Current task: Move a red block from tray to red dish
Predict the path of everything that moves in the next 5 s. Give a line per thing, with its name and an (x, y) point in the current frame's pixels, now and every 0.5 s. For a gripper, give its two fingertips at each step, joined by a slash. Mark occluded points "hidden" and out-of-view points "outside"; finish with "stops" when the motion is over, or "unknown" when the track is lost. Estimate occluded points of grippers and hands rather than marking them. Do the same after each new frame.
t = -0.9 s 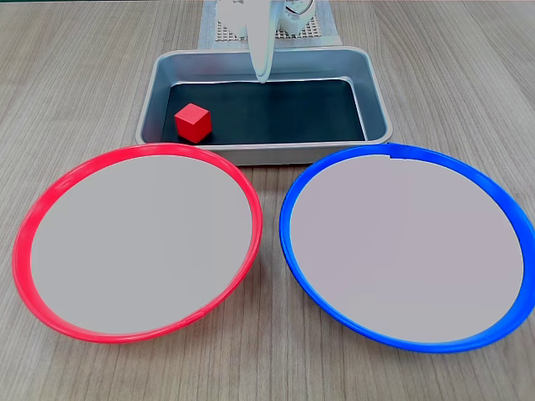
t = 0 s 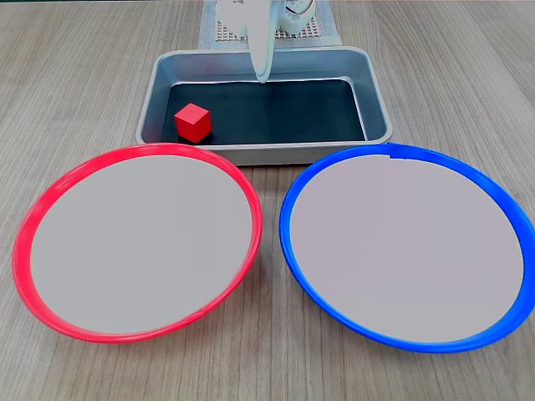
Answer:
red block: (193, 123) (193, 123) (193, 123) (193, 123) (192, 122) (185, 119) (188, 47) (87, 154) (172, 249) stops
white robot gripper: (262, 81)/(261, 75) (262, 81)/(261, 75) outside (158, 63)/(190, 73) (161, 110)/(205, 121) (170, 120)/(199, 129) (176, 47)/(200, 59) (74, 145)/(75, 170) (94, 231)/(109, 257) outside outside

